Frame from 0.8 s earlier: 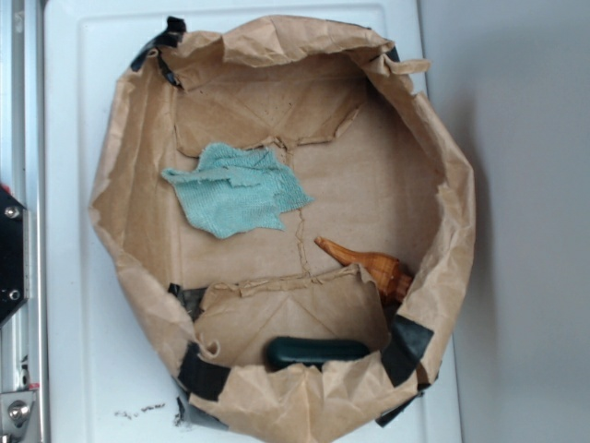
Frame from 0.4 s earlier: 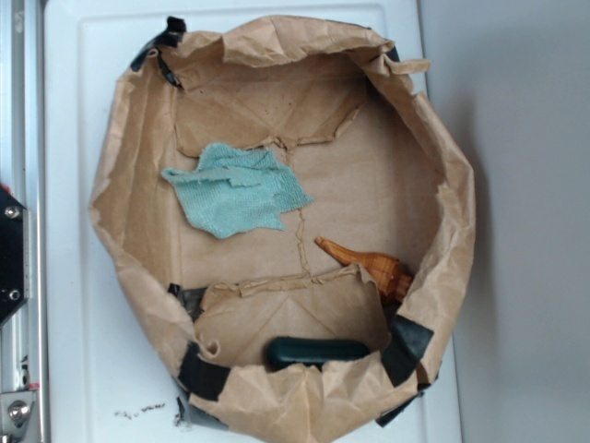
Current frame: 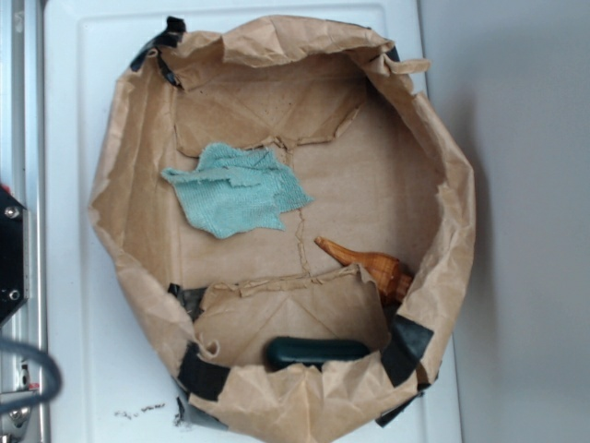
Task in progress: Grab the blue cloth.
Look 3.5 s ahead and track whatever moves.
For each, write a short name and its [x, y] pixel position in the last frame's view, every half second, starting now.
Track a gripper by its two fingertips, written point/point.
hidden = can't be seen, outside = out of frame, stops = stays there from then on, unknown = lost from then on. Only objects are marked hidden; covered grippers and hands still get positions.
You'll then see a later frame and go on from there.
robot's right gripper: outside [93, 138]/[73, 284] [210, 169]/[191, 318] [254, 193]/[241, 325] [297, 181]/[290, 277] [259, 179]/[250, 258] [240, 190]/[236, 246] [237, 223]/[236, 255]

